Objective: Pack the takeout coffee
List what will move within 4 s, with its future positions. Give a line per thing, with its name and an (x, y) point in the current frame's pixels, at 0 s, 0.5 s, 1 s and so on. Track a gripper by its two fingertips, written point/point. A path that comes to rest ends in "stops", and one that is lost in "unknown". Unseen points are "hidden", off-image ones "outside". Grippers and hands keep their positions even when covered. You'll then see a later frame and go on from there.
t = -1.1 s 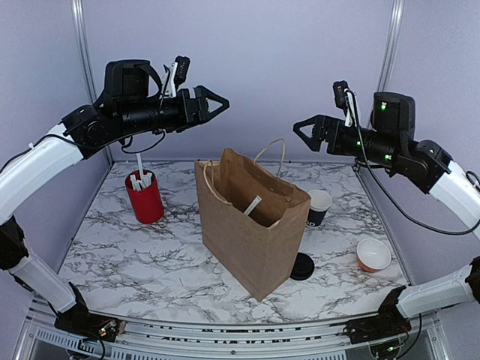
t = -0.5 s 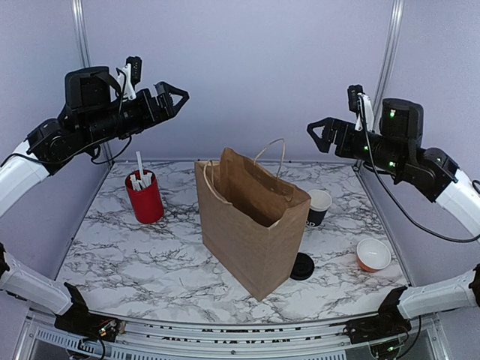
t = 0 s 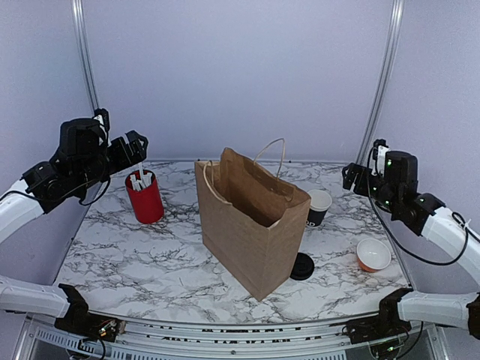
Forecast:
robot's left gripper: (118, 154)/(146, 141) (108, 193)/(136, 184) (101, 208)/(129, 198) (77, 209)/(104, 197) (87, 204)/(114, 199) stops
robot's right gripper: (344, 169)/(370, 177) (356, 208)/(383, 214) (364, 205)/(390, 212) (351, 200)/(378, 201) stops

